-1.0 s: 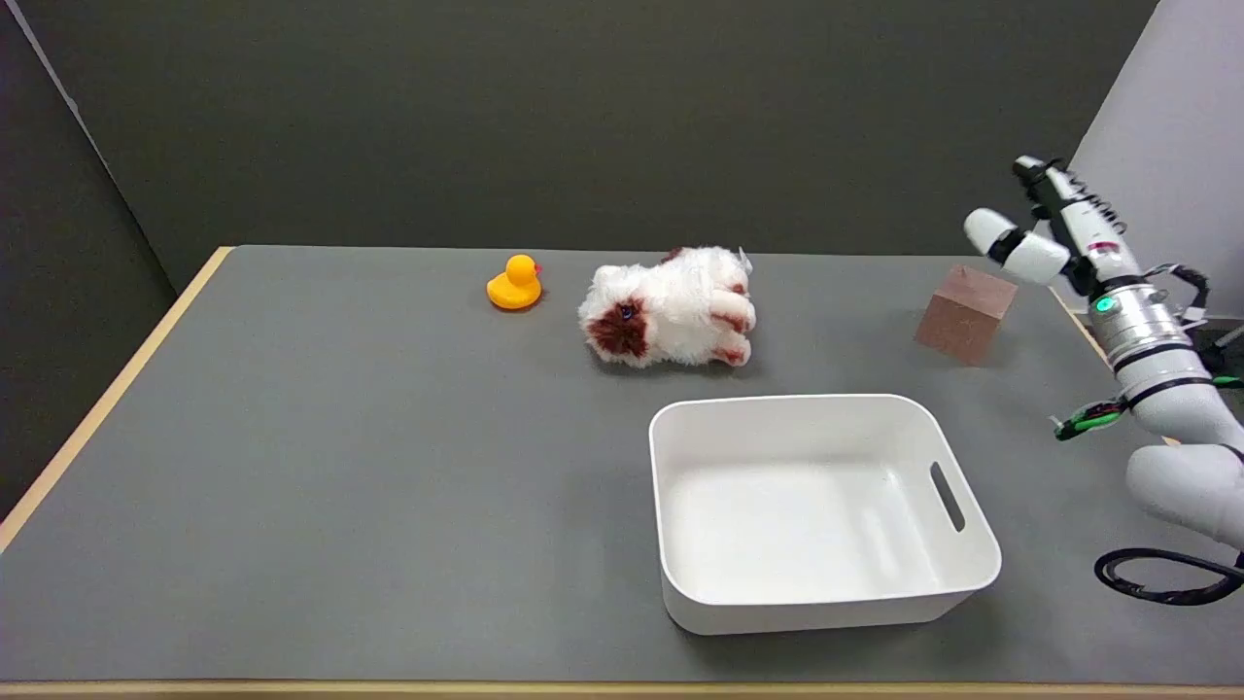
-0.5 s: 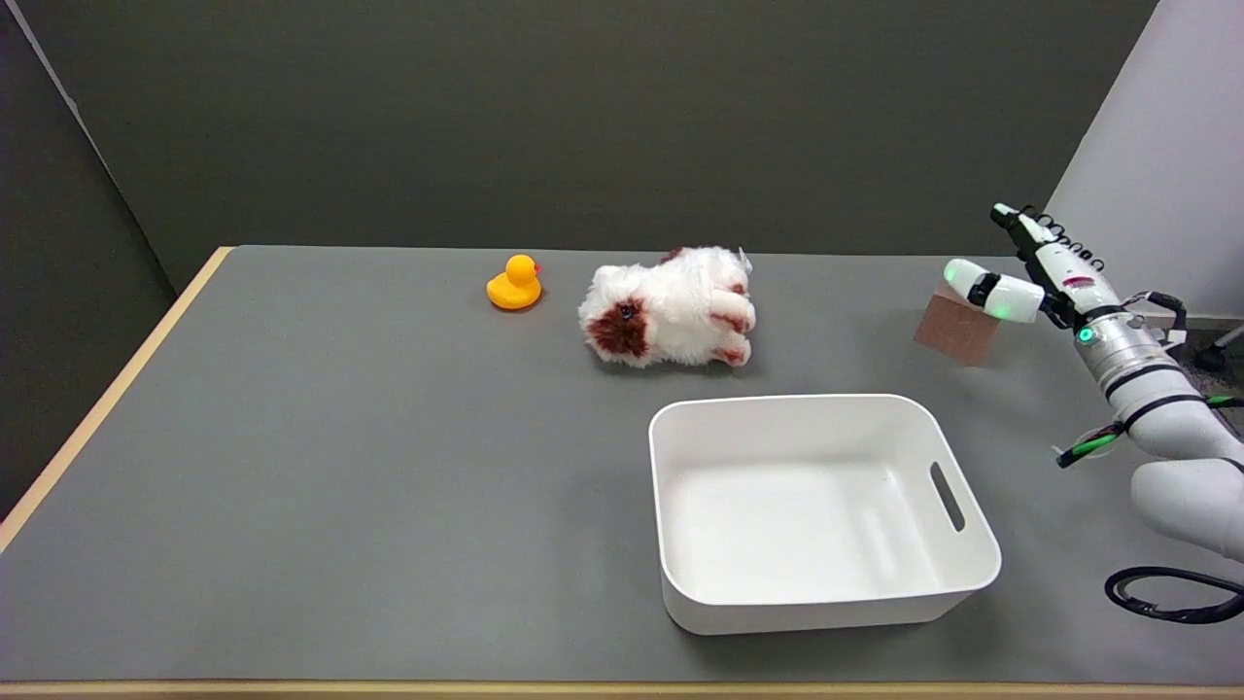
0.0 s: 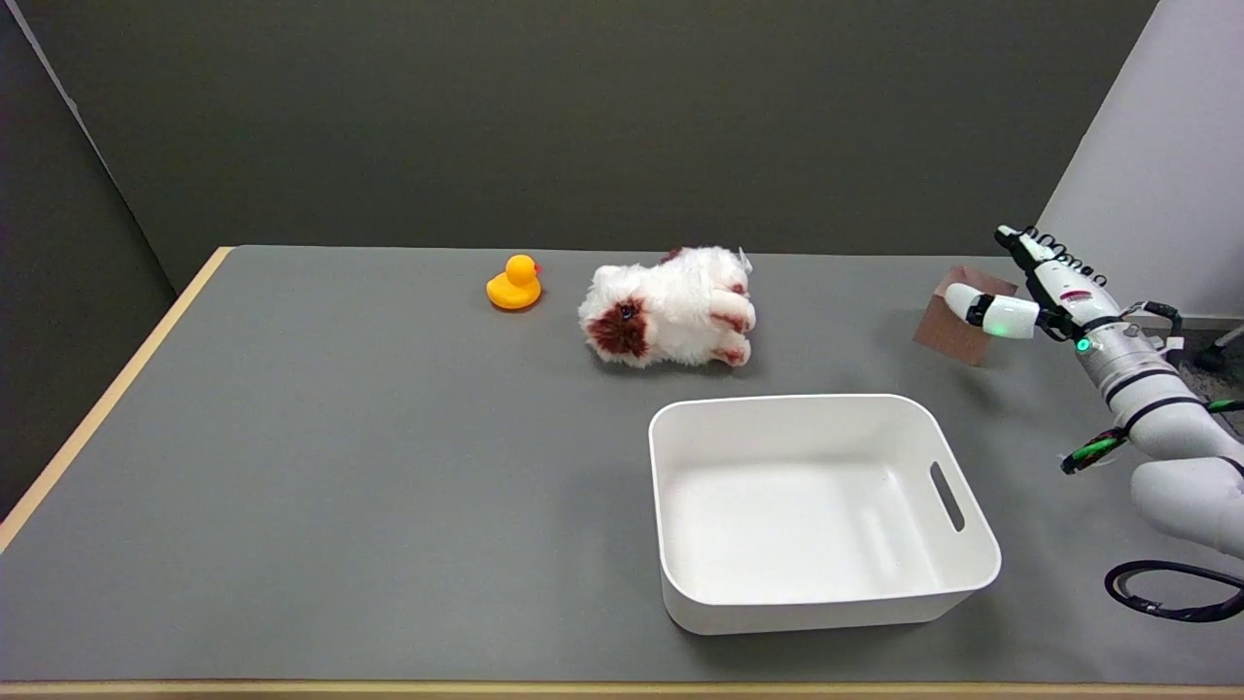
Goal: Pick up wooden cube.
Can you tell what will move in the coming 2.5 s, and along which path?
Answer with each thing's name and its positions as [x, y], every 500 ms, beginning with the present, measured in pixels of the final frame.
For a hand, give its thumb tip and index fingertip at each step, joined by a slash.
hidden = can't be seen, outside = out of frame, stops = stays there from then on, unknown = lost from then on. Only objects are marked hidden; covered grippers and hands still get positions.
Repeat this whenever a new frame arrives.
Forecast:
brown wooden cube: [966, 315] [966, 315] [960, 317] [960, 274] [960, 232] [960, 206]
white robot hand: [951, 292]/[1001, 233] [933, 301]/[978, 245] [943, 323]/[958, 261] [937, 289]/[966, 216] [931, 255]/[975, 172] [927, 235]/[980, 146]

